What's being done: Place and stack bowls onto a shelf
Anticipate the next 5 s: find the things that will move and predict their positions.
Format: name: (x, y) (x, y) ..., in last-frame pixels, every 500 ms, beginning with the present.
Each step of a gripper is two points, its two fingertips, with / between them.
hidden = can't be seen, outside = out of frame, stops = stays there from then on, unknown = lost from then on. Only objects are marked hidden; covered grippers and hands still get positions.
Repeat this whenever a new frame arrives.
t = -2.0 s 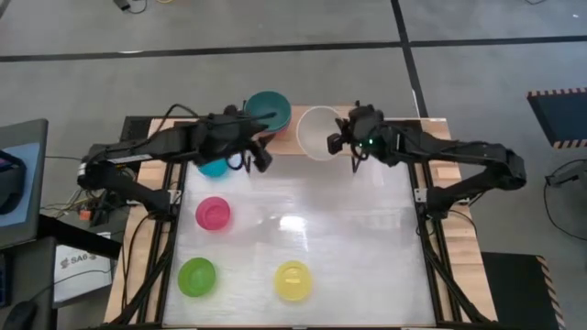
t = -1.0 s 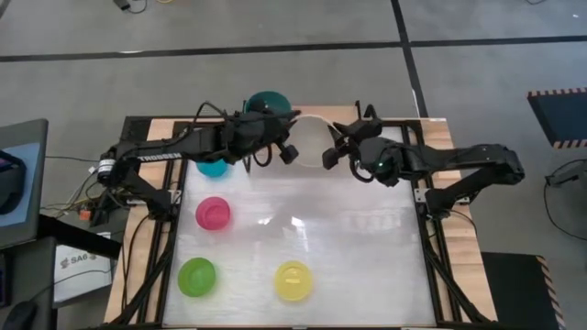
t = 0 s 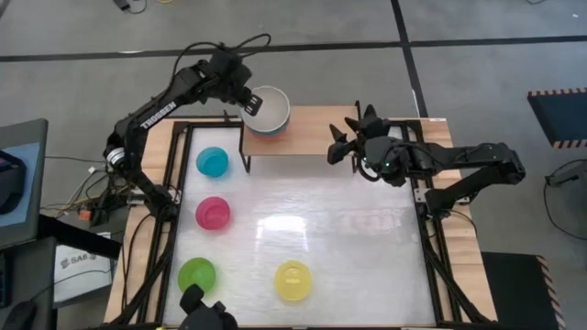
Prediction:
robot's left gripper: (252, 95)/(252, 95) (242, 81)/(250, 86) (222, 94)/(232, 101) (220, 159)/(228, 165) (212, 185)/(221, 190) (190, 181)/(201, 183) (192, 170)/(201, 172) (193, 162)/(199, 163) (198, 162)/(199, 162) stops
robot's right gripper: (332, 124)/(346, 118) (329, 135)/(342, 128) (329, 170)/(340, 161) (297, 189)/(304, 180) (295, 200)/(303, 193) (293, 196)/(301, 189) (292, 196)/(300, 189) (292, 199)/(300, 192) (292, 198)/(300, 192) (299, 202)/(308, 195) (294, 194)/(302, 188)

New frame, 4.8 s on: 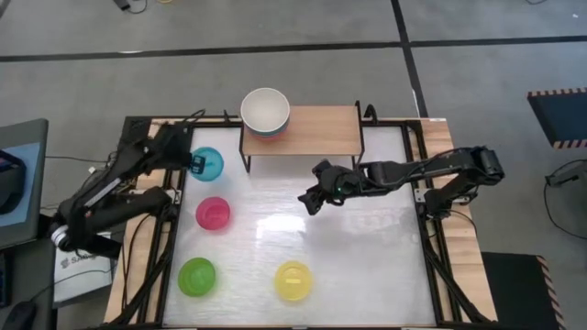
small blue bowl: (206, 164) (199, 159) (222, 131) (267, 116) (287, 115) (296, 116) (298, 118) (306, 120) (324, 116) (334, 116) (331, 123)
robot's left gripper: (193, 159)/(193, 159) (187, 149)/(187, 149) (204, 118)/(204, 118) (257, 99)/(257, 99) (279, 98)/(279, 98) (283, 101)/(283, 101) (290, 107)/(290, 107) (286, 104)/(288, 107) (252, 113)/(259, 123) (231, 141)/(238, 148) (223, 166)/(230, 173)
robot's right gripper: (298, 199)/(307, 192) (287, 180)/(294, 173) (288, 155)/(298, 146) (294, 134)/(307, 120) (304, 119)/(319, 108) (315, 111)/(320, 108) (317, 107)/(320, 105) (319, 104)/(320, 103) (342, 113)/(343, 113) (347, 110)/(348, 109) (337, 119)/(345, 117)

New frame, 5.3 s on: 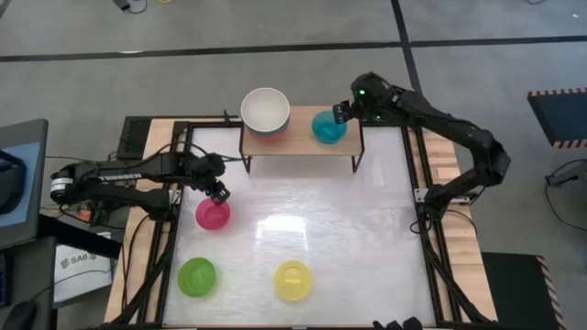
small pink bowl: (213, 214) (214, 212) (226, 199) (261, 168) (294, 148) (307, 143) (320, 133) (333, 123) (333, 127) stops
robot's left gripper: (219, 181)/(224, 187) (208, 199)/(212, 204) (217, 197)/(217, 197) (254, 154)/(254, 154) (293, 129)/(293, 129) (300, 130)/(300, 131) (281, 128)/(286, 138) (265, 143)/(272, 154) (257, 162)/(262, 172) (227, 225)/(229, 234) (204, 249)/(204, 259)
robot's right gripper: (339, 108)/(351, 105) (344, 103)/(356, 100) (339, 107)/(351, 103) (313, 132)/(319, 125) (312, 141)/(321, 129) (317, 140)/(321, 135) (336, 115)/(336, 115) (347, 118)/(348, 118) (339, 116)/(347, 114) (338, 113)/(346, 110) (334, 111)/(342, 108)

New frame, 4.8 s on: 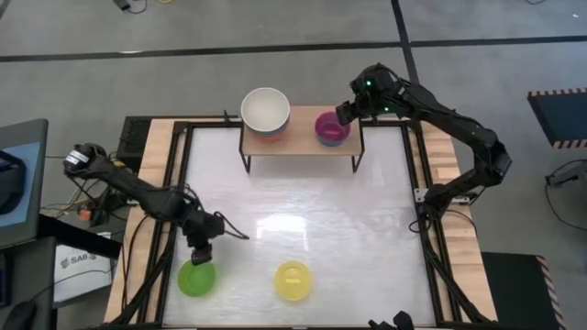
small green bowl: (196, 277) (198, 288) (195, 289) (195, 289) (203, 279) (242, 233) (281, 182) (304, 165) (308, 161) (313, 155) (328, 124)
robot's left gripper: (210, 248)/(211, 257) (199, 251)/(198, 260) (198, 264)/(198, 268) (196, 269)/(196, 273) (198, 271)/(198, 274) (236, 227)/(236, 227) (273, 163)/(273, 163) (298, 149)/(298, 149) (300, 145)/(300, 145) (297, 148)/(298, 152) (279, 142)/(283, 149)
robot's right gripper: (336, 113)/(345, 109) (332, 111)/(340, 108) (332, 111)/(340, 108) (331, 113)/(339, 110) (331, 114)/(339, 111) (325, 119)/(332, 115) (302, 146)/(307, 137) (308, 159)/(312, 148) (319, 147)/(323, 140) (322, 142)/(322, 142) (342, 112)/(343, 112)

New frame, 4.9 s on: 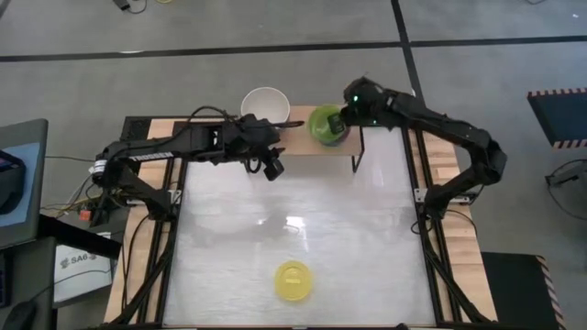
small yellow bowl: (293, 280) (293, 280) (293, 280) (293, 280) (293, 280) (293, 280) (293, 278) (307, 264) (334, 164) (337, 123) (336, 126)
robot's left gripper: (281, 140)/(285, 147) (275, 156)/(279, 163) (277, 163)/(281, 170) (283, 189)/(288, 195) (291, 239)/(295, 245) (285, 257)/(288, 264) (289, 262)/(290, 263) (306, 252)/(306, 252) (328, 153)/(328, 153) (323, 110)/(323, 110) (322, 109)/(325, 111)
robot's right gripper: (338, 116)/(339, 116) (345, 117)/(347, 116) (333, 107)/(344, 102) (324, 94)/(332, 85) (318, 145)/(324, 134) (343, 185)/(350, 174) (353, 191)/(361, 179) (356, 178)/(366, 168) (361, 164)/(371, 156) (361, 143)/(372, 135) (359, 135)/(371, 127)

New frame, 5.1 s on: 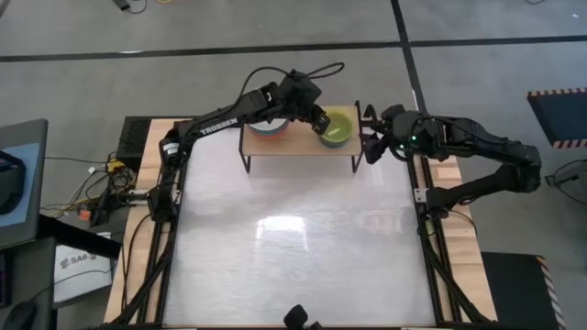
robot's left gripper: (321, 108)/(326, 112) (324, 104)/(330, 111) (307, 141)/(309, 145) (248, 172)/(248, 172) (237, 185)/(237, 185) (223, 186)/(223, 186) (229, 190)/(229, 190) stops
robot's right gripper: (359, 135)/(370, 127) (358, 145)/(368, 135) (341, 185)/(341, 179) (356, 192)/(355, 191) (369, 188)/(369, 188) (377, 187)/(377, 187) (370, 193)/(370, 193) stops

